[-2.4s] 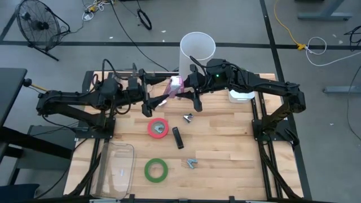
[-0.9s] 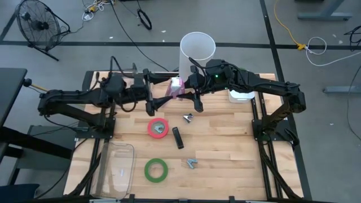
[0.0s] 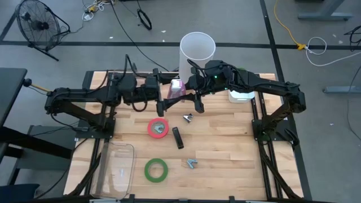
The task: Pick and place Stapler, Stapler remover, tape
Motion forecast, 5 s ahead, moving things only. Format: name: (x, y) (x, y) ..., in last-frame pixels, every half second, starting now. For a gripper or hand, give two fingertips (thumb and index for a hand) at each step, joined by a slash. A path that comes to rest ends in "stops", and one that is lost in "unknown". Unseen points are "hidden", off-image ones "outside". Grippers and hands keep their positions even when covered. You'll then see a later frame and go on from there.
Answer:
pink stapler: (177, 90) (177, 91) (176, 92) (172, 91) (168, 89) (162, 89) (151, 81) (139, 76) (135, 73) (134, 74) (133, 76)
robot's left gripper: (180, 80)/(183, 98) (180, 83)/(182, 94) (181, 85)/(182, 93) (180, 85)/(182, 93) (172, 80)/(175, 88) (166, 81)/(169, 88) (157, 74)/(160, 79) (144, 67)/(148, 71) (141, 63)/(144, 68) (146, 71)/(148, 77) (145, 76)/(145, 81)
robot's right gripper: (178, 98)/(178, 92) (179, 98)/(178, 92) (179, 99)/(178, 93) (178, 102)/(177, 90) (187, 100)/(185, 87) (193, 100)/(193, 88) (190, 97)/(188, 85) (202, 89)/(200, 79) (203, 92)/(201, 83) stops

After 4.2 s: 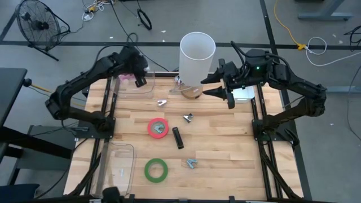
pink stapler: (134, 73) (134, 75) (133, 77) (134, 76) (139, 80) stops
human hand: outside outside (113, 200)/(118, 187) (114, 197)/(121, 184) (115, 198)/(121, 184) (115, 198)/(120, 185) (117, 202)/(120, 194) outside outside outside outside
robot's left gripper: (144, 66)/(146, 72) (146, 74)/(147, 80) (145, 76)/(145, 82) (147, 77)/(146, 82) (147, 77)/(147, 83) (147, 76)/(147, 84) (149, 74)/(149, 83) (163, 93)/(160, 102) (176, 109)/(172, 119) stops
robot's right gripper: (203, 92)/(201, 83) (203, 93)/(201, 84) (203, 93)/(201, 84) (203, 93)/(201, 84) (203, 93)/(201, 84) (203, 93)/(201, 84) (203, 93)/(202, 84) (204, 97)/(203, 88) (207, 98)/(205, 89) (207, 103)/(205, 95) (209, 123)/(208, 116)

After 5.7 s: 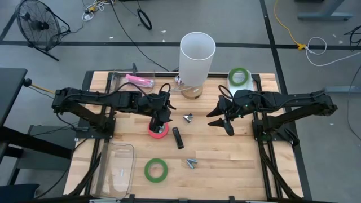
black stapler: (178, 138) (178, 138) (178, 138) (178, 138) (178, 138) (178, 138) (178, 138) (179, 137) (182, 135) (183, 132) (175, 123)
robot's left gripper: (176, 109)/(172, 120) (176, 109)/(173, 120) (176, 119)/(170, 129) (179, 127)/(173, 135) (182, 132)/(175, 139) (183, 134)/(173, 142) (182, 135)/(172, 142) (179, 136)/(174, 140) (179, 138)/(176, 140) (182, 131)/(179, 134) (171, 122)/(168, 126)
robot's right gripper: (208, 124)/(207, 117) (203, 127)/(203, 120) (202, 130)/(202, 123) (206, 128)/(205, 121) (216, 117)/(215, 110) (215, 118)/(214, 111) (214, 118)/(213, 111) (214, 118)/(213, 111) (214, 118)/(213, 111) (214, 118)/(213, 111) (214, 113)/(214, 110)

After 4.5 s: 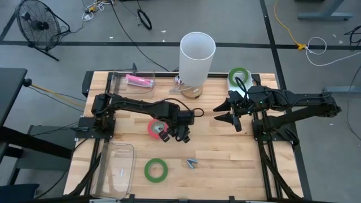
black stapler: (183, 132) (175, 123) (168, 101) (155, 89) (144, 81) (141, 85) (140, 87) (140, 89) (141, 90) (141, 90) hidden
robot's left gripper: (182, 131)/(179, 134) (171, 122)/(168, 126) (163, 102)/(160, 106) (152, 83)/(150, 87) (143, 79)/(142, 83) (141, 81)/(141, 85) (140, 85)/(140, 89) (141, 83)/(141, 89) (141, 83)/(141, 89) (146, 88)/(146, 94) (153, 108)/(151, 115)

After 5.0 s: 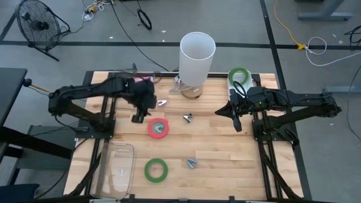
red tape roll: (158, 128) hidden hidden hidden (158, 128) (158, 128) (158, 127) (162, 126) (167, 124) (173, 119) (185, 100)
robot's left gripper: (153, 108)/(151, 115) (157, 125)/(154, 132) (158, 134)/(155, 141) (155, 134)/(152, 141) (153, 132)/(150, 138) (153, 132)/(150, 138) (154, 132)/(150, 137) (153, 134)/(151, 136) (156, 132)/(154, 135) (169, 127)/(167, 130) (183, 112)/(181, 115)
robot's right gripper: (215, 113)/(215, 113) (215, 113)/(215, 113) (215, 114)/(215, 113) (215, 114)/(215, 113) (215, 114)/(215, 113) (215, 114)/(215, 113) (215, 113)/(215, 113) (215, 113)/(215, 113) (215, 113)/(215, 113) (214, 111)/(214, 111) (213, 100)/(213, 100)

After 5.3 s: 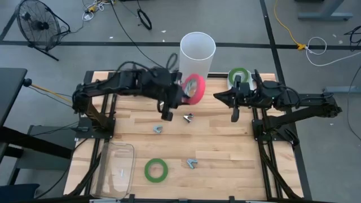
red tape roll: (193, 89) (199, 89) (205, 88) (210, 89) (210, 90) (210, 91) (210, 91) (210, 92) (214, 90) (217, 86) (218, 82)
robot's left gripper: (190, 99)/(189, 103) (197, 97)/(196, 101) (200, 98)/(199, 102) (205, 100)/(204, 104) (205, 101)/(204, 106) (205, 101)/(204, 106) (206, 101)/(204, 107) (207, 95)/(203, 108) (197, 82)/(194, 94) (191, 81)/(190, 87) (190, 82)/(189, 82)
robot's right gripper: (213, 95)/(213, 95) (215, 87)/(217, 81) (216, 85)/(219, 74) (207, 87)/(211, 75) (206, 87)/(207, 77) (206, 83)/(207, 80) (206, 84)/(207, 81) (206, 85)/(206, 82) (213, 81)/(214, 78) (219, 79)/(221, 77) (221, 75)/(223, 72)

